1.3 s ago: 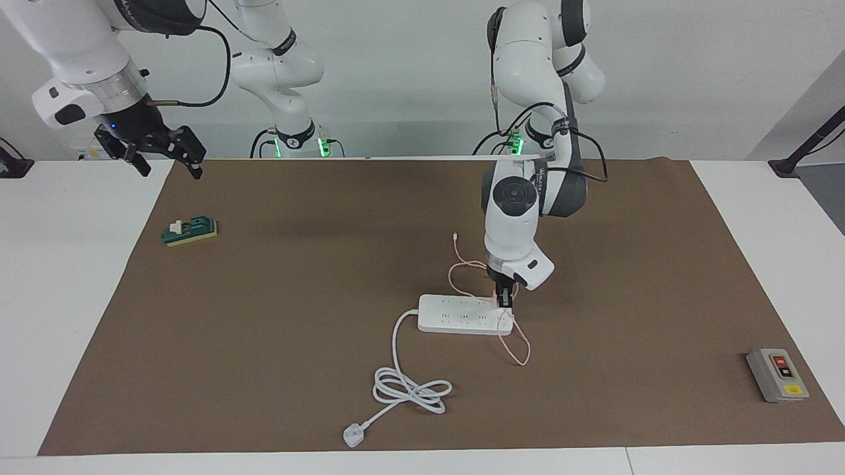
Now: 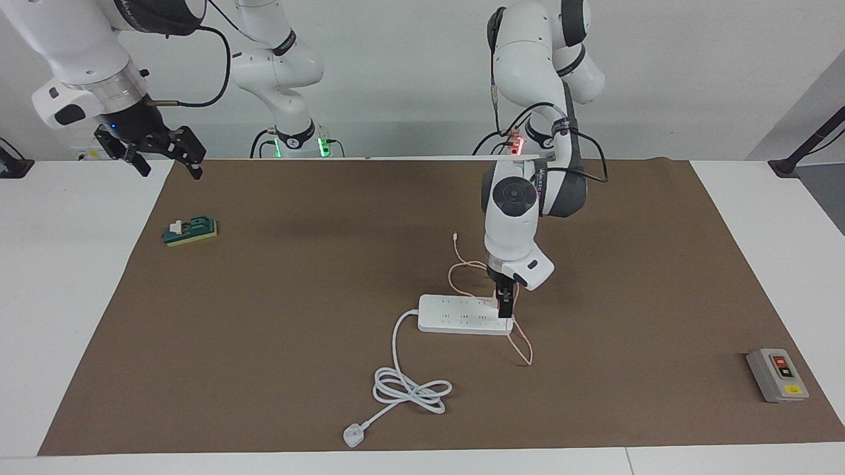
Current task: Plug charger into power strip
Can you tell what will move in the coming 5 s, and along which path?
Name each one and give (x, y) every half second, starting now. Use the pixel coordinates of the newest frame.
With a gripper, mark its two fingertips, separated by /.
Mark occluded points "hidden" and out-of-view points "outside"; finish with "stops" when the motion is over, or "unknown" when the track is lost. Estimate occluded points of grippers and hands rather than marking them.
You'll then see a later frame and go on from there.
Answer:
robot's left gripper: (502, 313)/(500, 280) (513, 309)/(516, 275) (594, 255)/(615, 230) (612, 248)/(649, 236) (627, 240)/(671, 236) (634, 224)/(678, 222) (704, 196)/(744, 188) (723, 191)/(761, 180) (727, 195)/(765, 185) (683, 201)/(723, 192) (668, 206)/(708, 197)

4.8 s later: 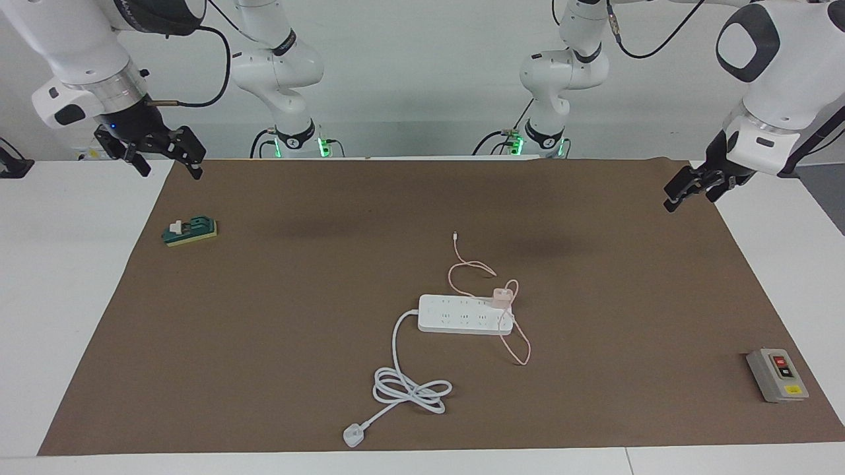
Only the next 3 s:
robot's left gripper: (672, 206)/(711, 197) (661, 206)/(702, 197) (651, 204)/(693, 197) (644, 203)/(686, 198) (647, 197)/(690, 192) stops

